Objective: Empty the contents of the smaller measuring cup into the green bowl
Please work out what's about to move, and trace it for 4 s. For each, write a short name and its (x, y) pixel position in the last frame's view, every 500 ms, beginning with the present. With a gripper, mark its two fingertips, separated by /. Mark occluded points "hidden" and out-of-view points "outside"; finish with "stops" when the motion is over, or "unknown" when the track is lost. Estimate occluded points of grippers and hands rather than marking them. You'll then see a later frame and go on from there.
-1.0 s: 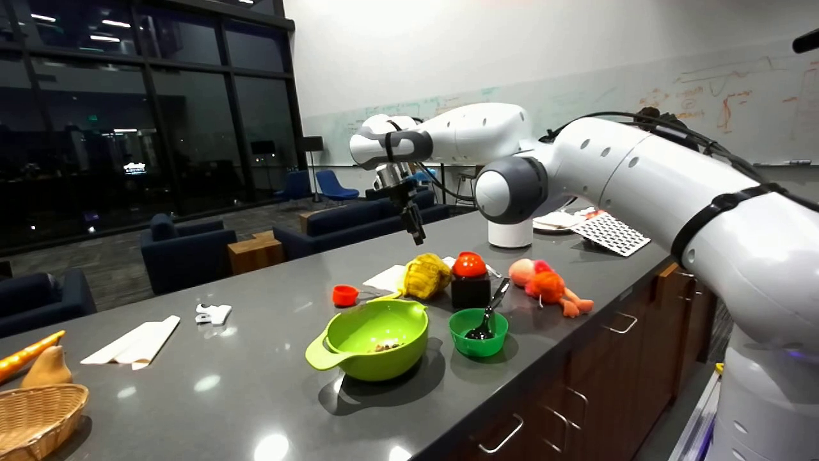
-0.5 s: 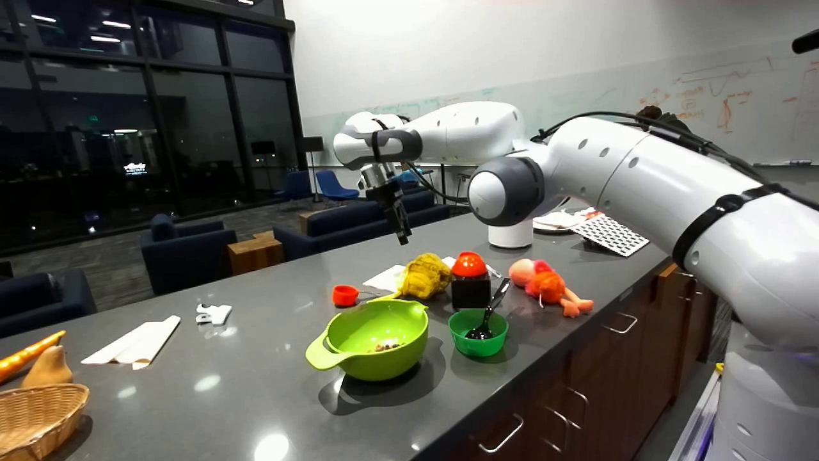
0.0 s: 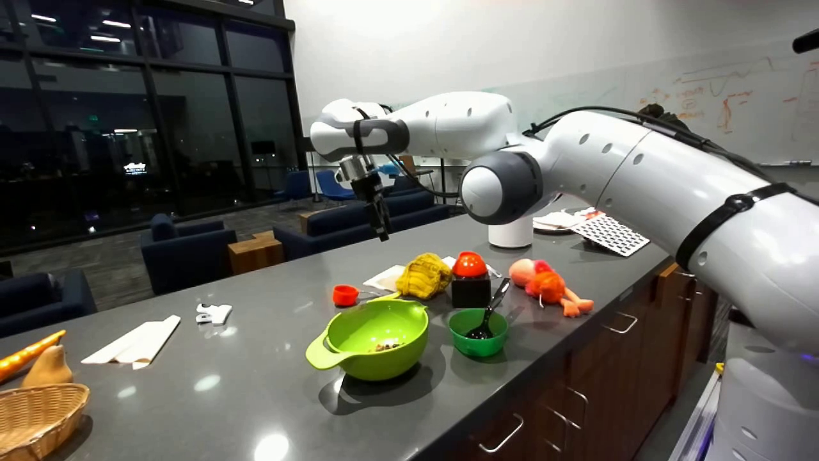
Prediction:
gripper: (390, 229)/(386, 238) (354, 232)/(345, 245) (325, 251)/(309, 266) (328, 250)/(311, 265) (347, 243)/(327, 257) (374, 231)/(349, 242) (389, 214)/(361, 223) (393, 203)/(363, 211) (393, 201)/(363, 209)

